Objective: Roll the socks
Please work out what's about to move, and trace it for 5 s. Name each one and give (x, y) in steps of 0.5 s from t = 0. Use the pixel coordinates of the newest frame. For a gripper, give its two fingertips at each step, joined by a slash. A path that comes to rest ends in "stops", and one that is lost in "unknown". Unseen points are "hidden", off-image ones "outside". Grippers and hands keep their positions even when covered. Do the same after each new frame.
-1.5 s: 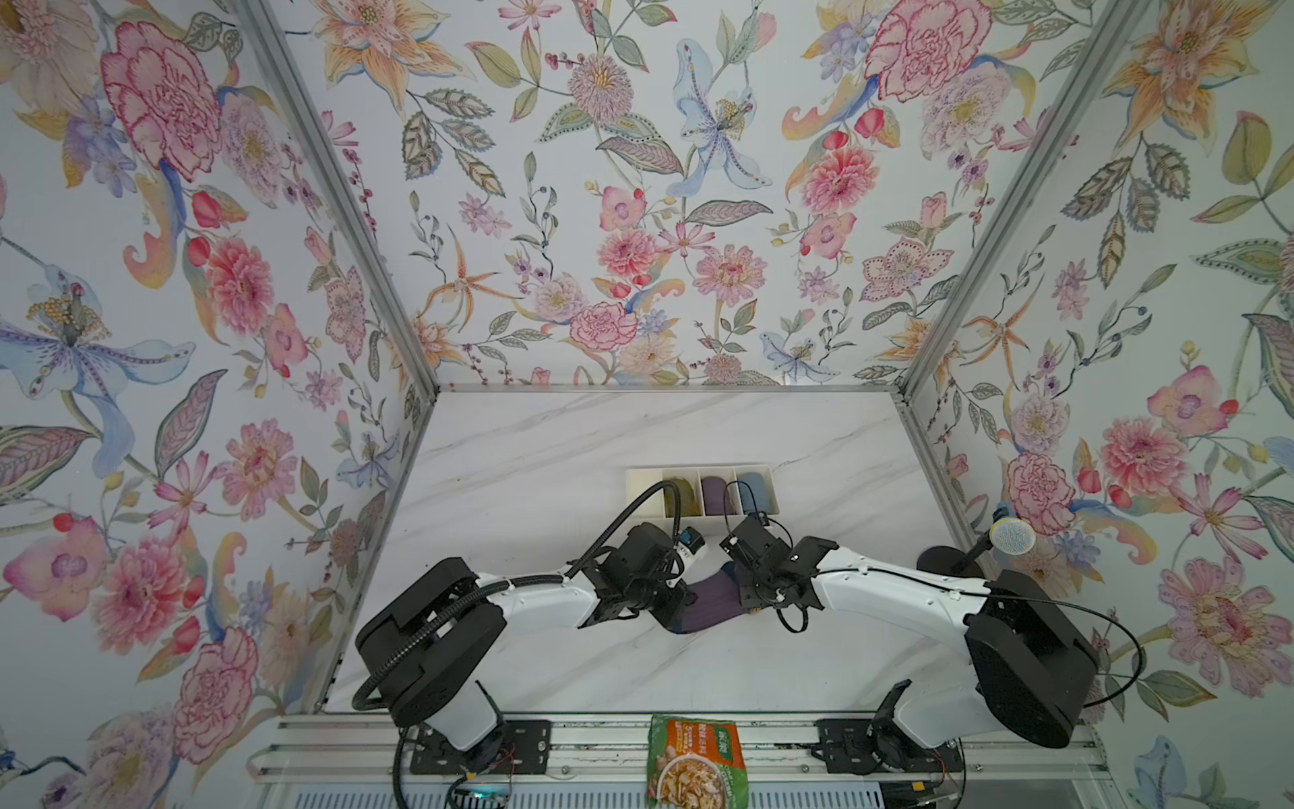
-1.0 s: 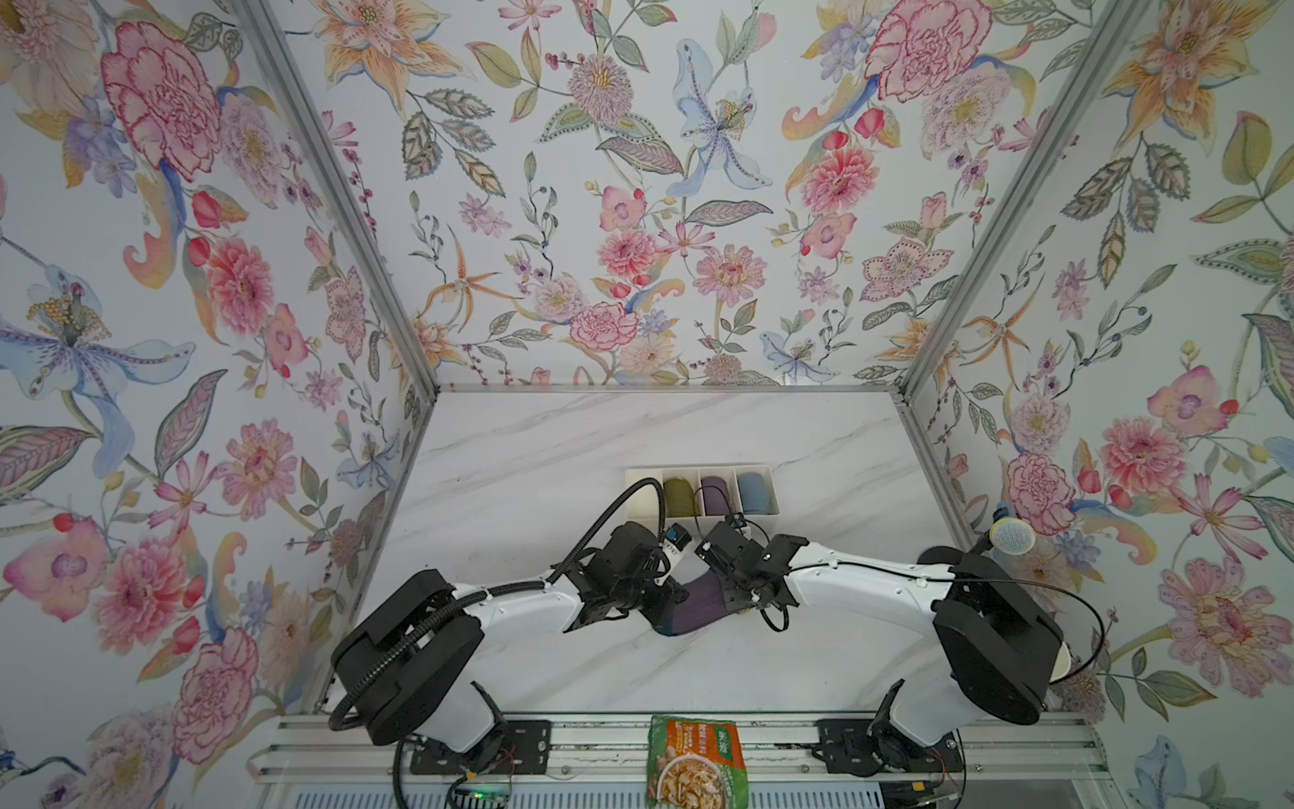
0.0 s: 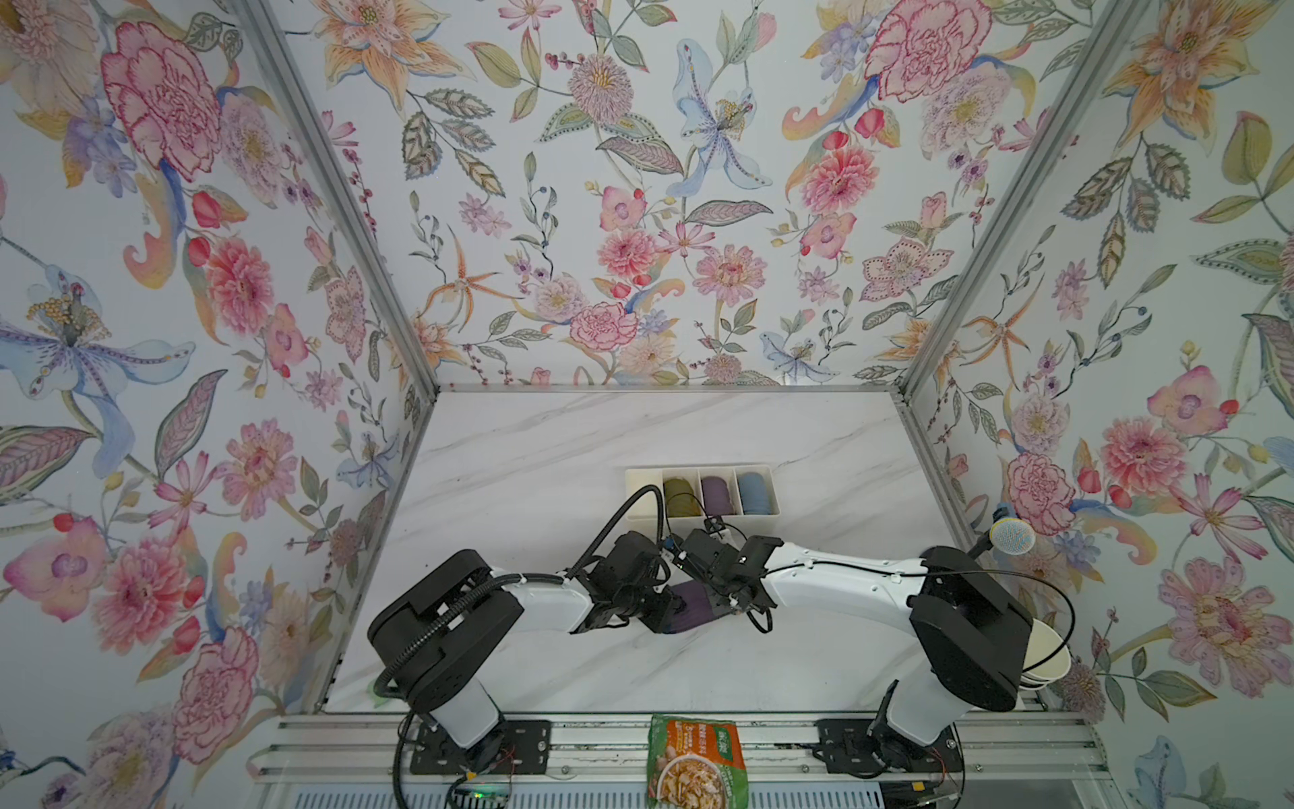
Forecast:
robot's left gripper: (683, 605)/(683, 606) (683, 605)/(683, 606) (682, 605)/(683, 605) (680, 604)/(681, 604) (671, 600)/(672, 600) (682, 575)/(682, 575) (690, 578)/(691, 578) (697, 572)/(697, 572) (698, 573)/(699, 574) stops
robot's right gripper: (731, 587)/(737, 584) (722, 590)/(731, 586) (709, 593)/(723, 587) (698, 596)/(716, 588) stops

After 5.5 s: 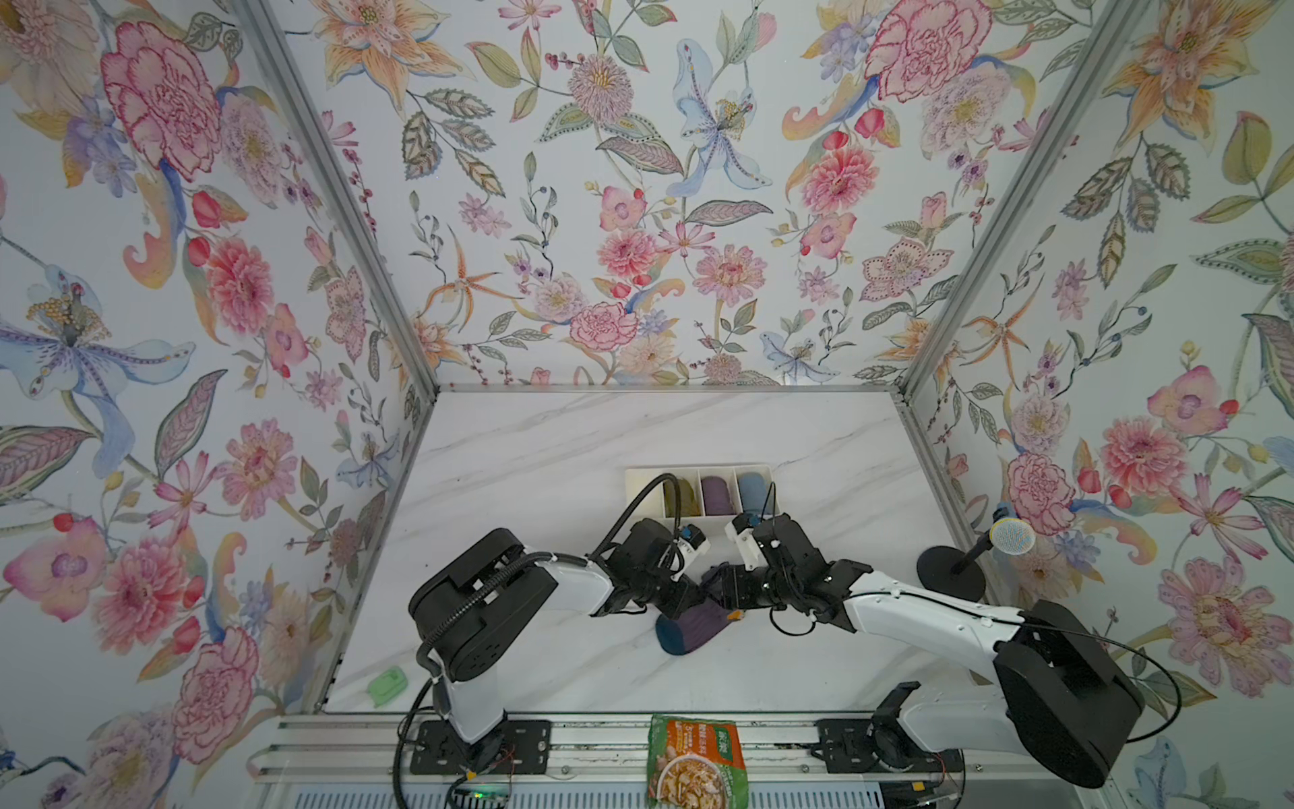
purple and teal socks: (698, 613) (702, 612) (702, 611) (693, 600) (686, 592) stops
robot's left gripper: (704, 599)/(704, 599) (705, 603)/(706, 603) (706, 601)/(707, 602) (701, 592)/(702, 592) (691, 578)/(692, 578) (684, 569)/(684, 569) (701, 562)/(701, 562) (709, 577)/(709, 578) stops
robot's right gripper: (704, 588)/(722, 586) (735, 585)/(751, 587) (740, 583)/(743, 583) (728, 592)/(731, 592) (714, 593)/(718, 593) (709, 591)/(713, 590) (707, 591)/(711, 590) (707, 591)/(711, 590) (707, 591)/(711, 590) (708, 580)/(720, 580) (715, 589)/(727, 592)

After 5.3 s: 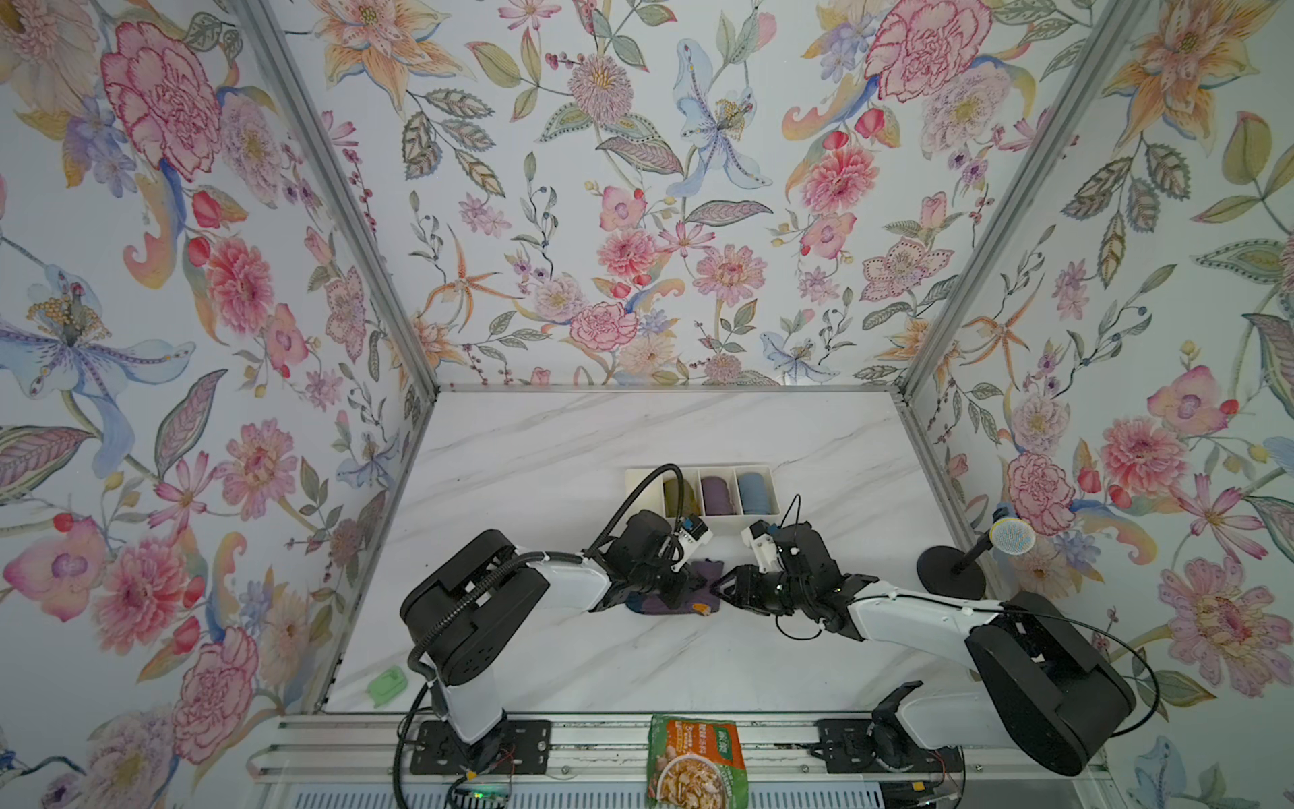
robot's left gripper: (704, 583)/(705, 584) (700, 583)/(700, 583) (697, 584)/(698, 585) (698, 585)/(699, 586) (697, 585)/(698, 585) (674, 585)/(675, 586) (662, 592)/(662, 592) (662, 587)/(663, 588) (661, 591)/(661, 591) (654, 595)/(654, 595) (641, 590)/(642, 590)

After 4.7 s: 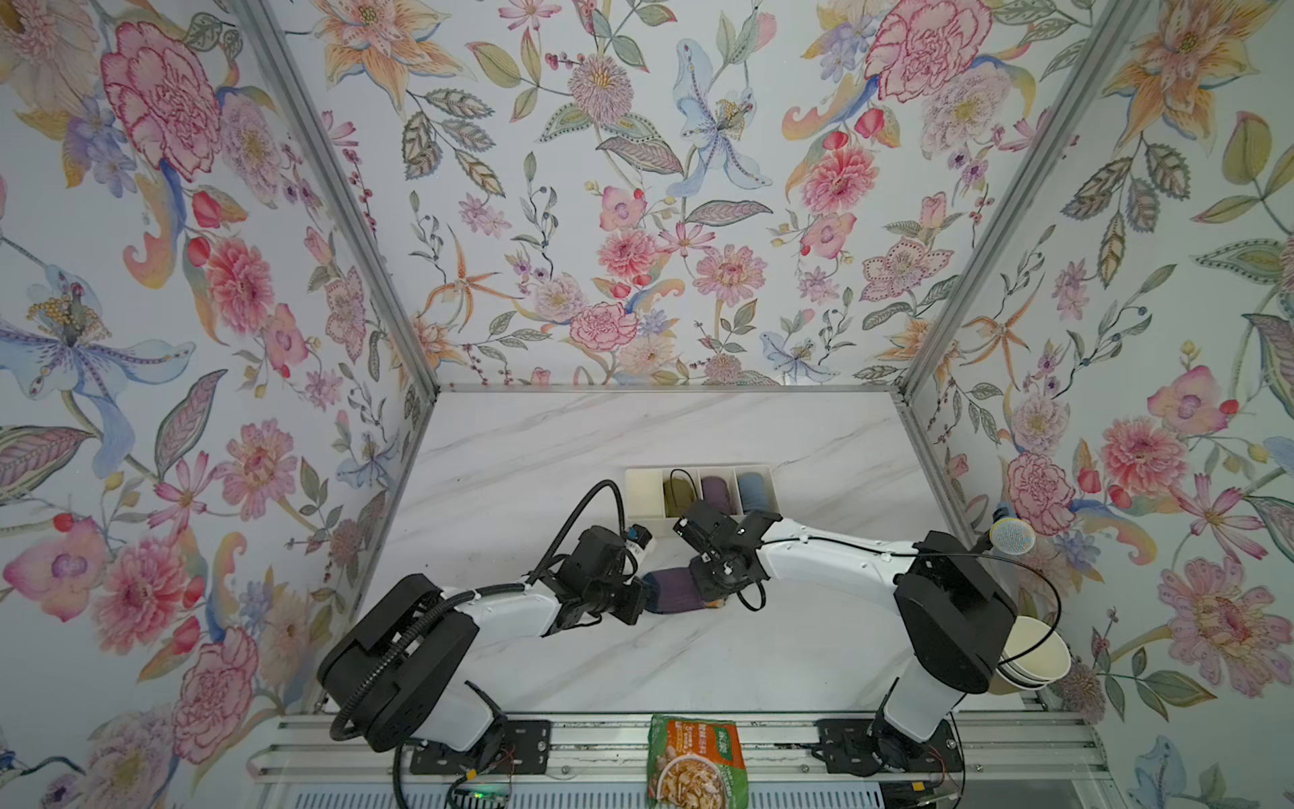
robot's left gripper: (653, 596)/(654, 596) (636, 585)/(637, 586) (638, 594)/(640, 594) (641, 592)/(642, 593) (641, 592)/(642, 593) (641, 592)/(642, 593) (641, 592)/(642, 593) (640, 592)/(641, 592) (644, 570)/(644, 570) (654, 557)/(655, 557) (674, 566)/(674, 566)
robot's right gripper: (711, 582)/(715, 581) (706, 584)/(714, 580) (696, 589)/(711, 580) (687, 592)/(705, 579) (684, 592)/(703, 578) (673, 591)/(692, 576) (668, 596)/(683, 584) (669, 594)/(685, 585) (660, 593)/(675, 586) stops

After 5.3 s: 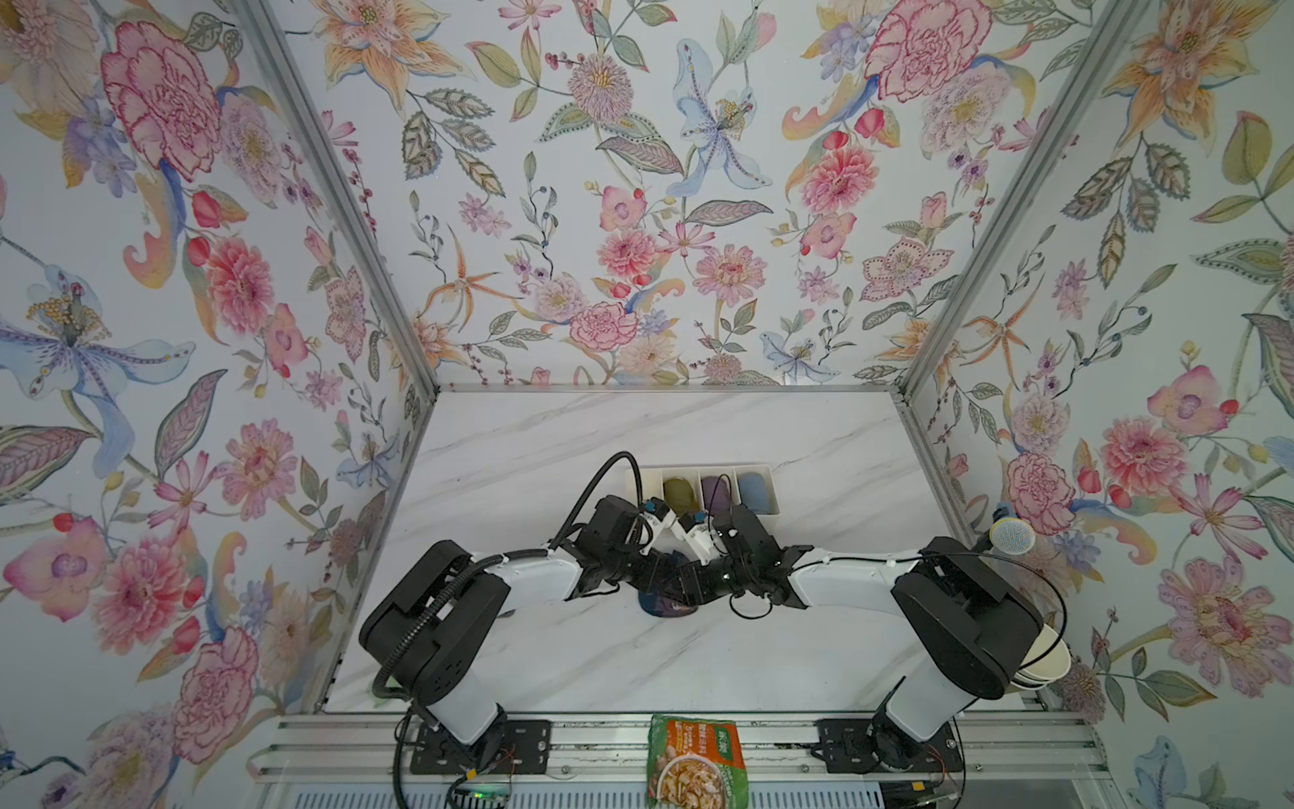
purple and teal socks: (667, 587) (668, 587) (671, 587) (675, 589) (681, 591) (689, 593) stops
robot's left gripper: (673, 570)/(674, 570) (676, 571)/(677, 571) (680, 577)/(681, 577) (676, 586)/(677, 586) (679, 590)/(679, 590) stops
robot's right gripper: (661, 592)/(674, 586) (662, 590)/(675, 585) (664, 592)/(678, 587) (666, 592)/(679, 587) (667, 592)/(683, 587) (678, 585)/(695, 579) (706, 571)/(724, 568) (701, 585)/(717, 584) (700, 591)/(714, 590) stops

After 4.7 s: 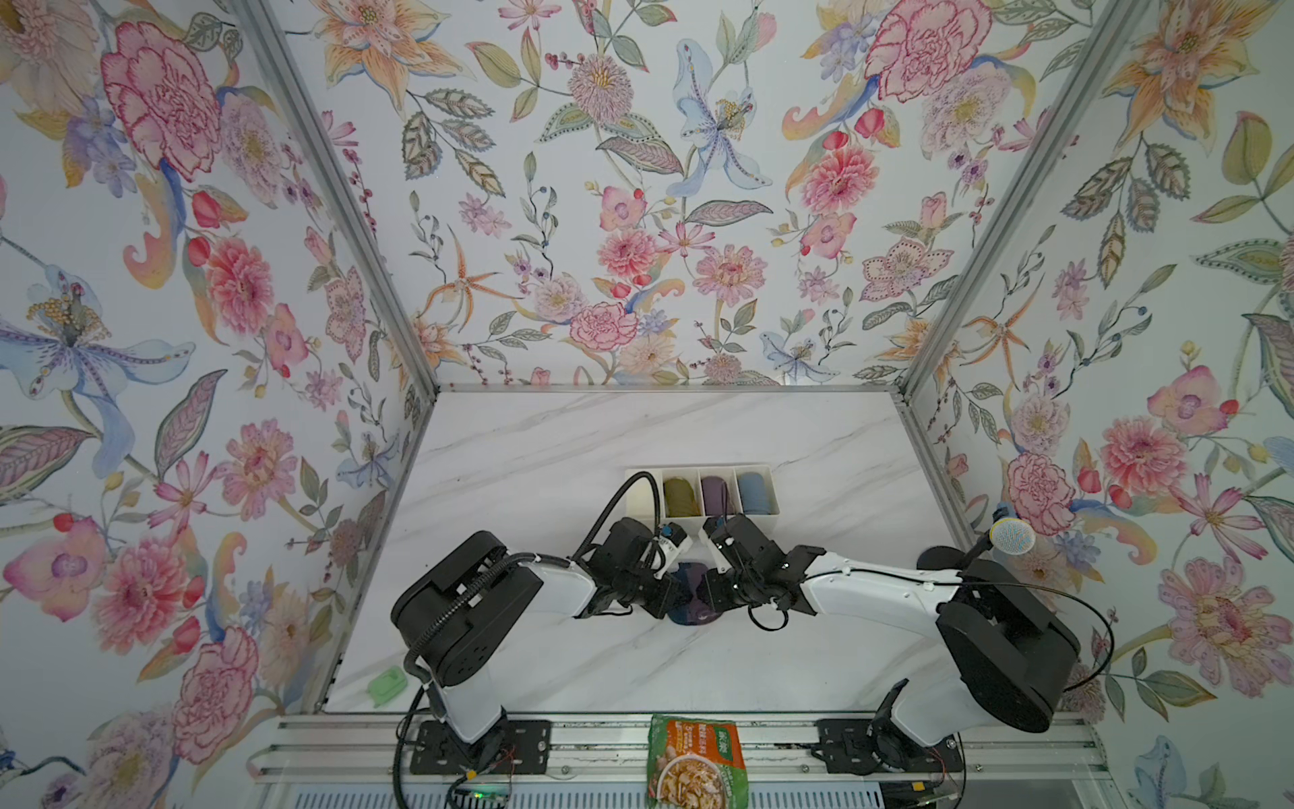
robot's left gripper: (690, 598)/(691, 598) (667, 598)/(668, 598) (652, 600)/(653, 600) (654, 595)/(655, 596) (656, 597)/(657, 598) (665, 599)/(666, 599) (679, 618)/(680, 618) (685, 614)/(685, 615) (687, 611)/(688, 612) (684, 606)/(685, 607) (673, 597)/(674, 598)
robot's right gripper: (698, 592)/(706, 590) (702, 588)/(710, 585) (712, 586)/(718, 582) (708, 593)/(719, 585) (702, 599)/(714, 590) (699, 600)/(709, 593) (699, 601)/(709, 594) (694, 605)/(708, 594) (684, 614)/(703, 599) stops

